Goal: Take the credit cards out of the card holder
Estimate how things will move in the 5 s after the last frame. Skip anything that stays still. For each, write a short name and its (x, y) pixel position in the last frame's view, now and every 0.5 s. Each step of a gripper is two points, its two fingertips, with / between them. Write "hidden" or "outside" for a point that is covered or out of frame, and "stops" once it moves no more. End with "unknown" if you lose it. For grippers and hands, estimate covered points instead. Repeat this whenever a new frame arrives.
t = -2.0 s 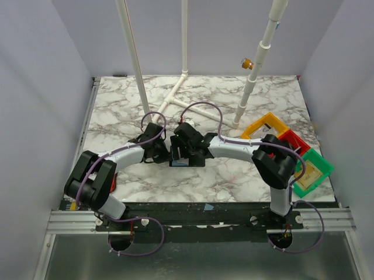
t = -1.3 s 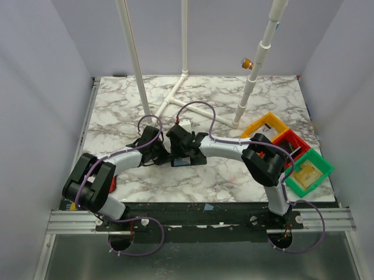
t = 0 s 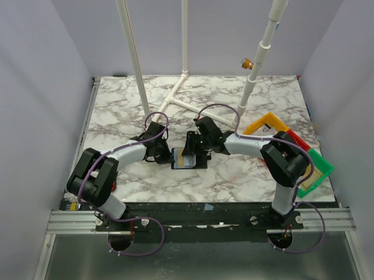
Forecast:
robot's left gripper: (174, 161)/(174, 161) (174, 159)/(174, 159) (183, 149)/(183, 149) (191, 154)/(191, 154) (202, 155)/(202, 155) (186, 145)/(186, 145) (180, 156)/(180, 156) (181, 159)/(181, 159) (184, 158)/(184, 158) stops
robot's right gripper: (182, 155)/(190, 155) (190, 154)/(193, 154) (190, 153)/(194, 153) (191, 146)/(199, 146) (205, 142)/(212, 142) (195, 148)/(200, 149) (191, 154)/(195, 155) stops

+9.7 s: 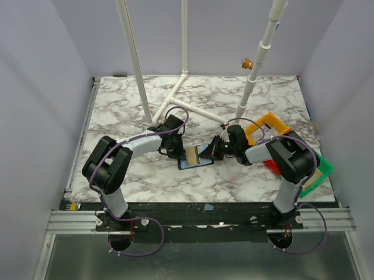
gold credit card: (192, 155) (197, 155) (202, 154) (207, 154) (208, 152) (211, 148) (216, 143) (232, 138) (263, 142) (285, 151) (303, 161)
robot's left gripper: (185, 158)/(185, 158) (184, 158)/(184, 158) (184, 158)/(184, 158) (183, 158)/(183, 158) (180, 158)/(180, 158) (178, 149)/(186, 148) (175, 146)/(188, 144) (175, 146)/(188, 145) (175, 149)/(188, 148) (177, 151)/(189, 151) (180, 154)/(192, 154)
robot's right gripper: (199, 155)/(199, 155) (204, 155)/(204, 155) (208, 154)/(208, 154) (212, 153)/(212, 153) (213, 150)/(213, 150) (215, 147)/(215, 147) (220, 143)/(220, 143) (236, 137)/(236, 137) (266, 139)/(266, 139) (294, 147)/(294, 147) (312, 156)/(312, 156)

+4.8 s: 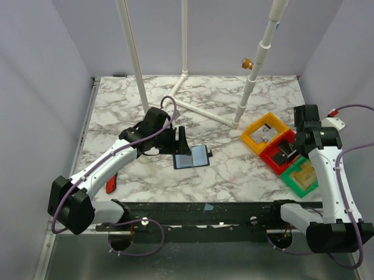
gold credit card: (298, 156) (307, 166) (306, 171) (306, 175) (305, 178) (304, 180) (304, 180) hidden hidden hidden hidden
robot's left gripper: (179, 153)/(191, 153) (181, 154)/(193, 155) (181, 155)/(193, 155) (181, 155)/(193, 155) (181, 155)/(193, 155) (179, 154)/(191, 154) (170, 154)/(182, 152) (180, 155)/(180, 155) (180, 155)/(180, 155) (183, 155)/(183, 155) (186, 154)/(186, 154)
robot's right gripper: (305, 151)/(305, 151) (314, 162)/(314, 162) (313, 163)/(313, 163) (311, 164)/(311, 164) (302, 154)/(316, 170) (283, 136)/(299, 152) (226, 133)/(244, 142) (202, 140)/(219, 146) (197, 143)/(214, 147) (194, 146)/(211, 150) (193, 147)/(210, 151)

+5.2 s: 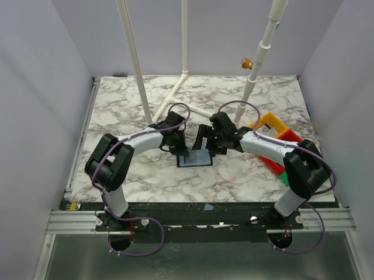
robot's left gripper: (188, 154)/(188, 154) (191, 154)/(191, 154) (193, 154)/(193, 154) (193, 154)/(193, 154) (194, 153)/(194, 153) (191, 154)/(191, 154) (192, 153)/(192, 153) (194, 153)/(194, 153) (199, 155)/(199, 155) (204, 156)/(204, 156) (190, 148)/(190, 148)
robot's right gripper: (193, 149)/(210, 152) (196, 151)/(209, 154) (194, 153)/(202, 154) (195, 157)/(202, 157) (198, 156)/(200, 157) (198, 156)/(199, 156) (197, 156)/(198, 156) (199, 155)/(202, 155) (207, 143)/(214, 144) (211, 144)/(219, 145) (202, 144)/(210, 146)

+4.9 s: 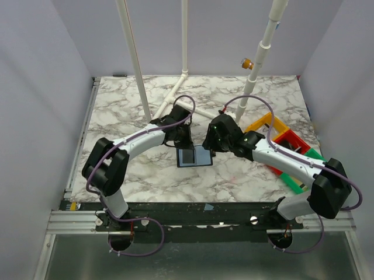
black credit card: (188, 155) (188, 155) (188, 155) (191, 154) (193, 154) (195, 154) (197, 154) stops
robot's left gripper: (193, 148)/(193, 148) (184, 154)/(184, 154) (183, 155)/(183, 155) (186, 154)/(186, 154) (188, 154)/(188, 154) (189, 154)/(189, 154) (193, 154)/(193, 154) stops
robot's right gripper: (204, 144)/(212, 145) (194, 150)/(202, 151) (191, 152)/(198, 154) (194, 150)/(200, 152) (193, 149)/(199, 152) (195, 150)/(201, 153) (194, 150)/(200, 153) (199, 152)/(203, 155) (201, 154)/(202, 156) stops

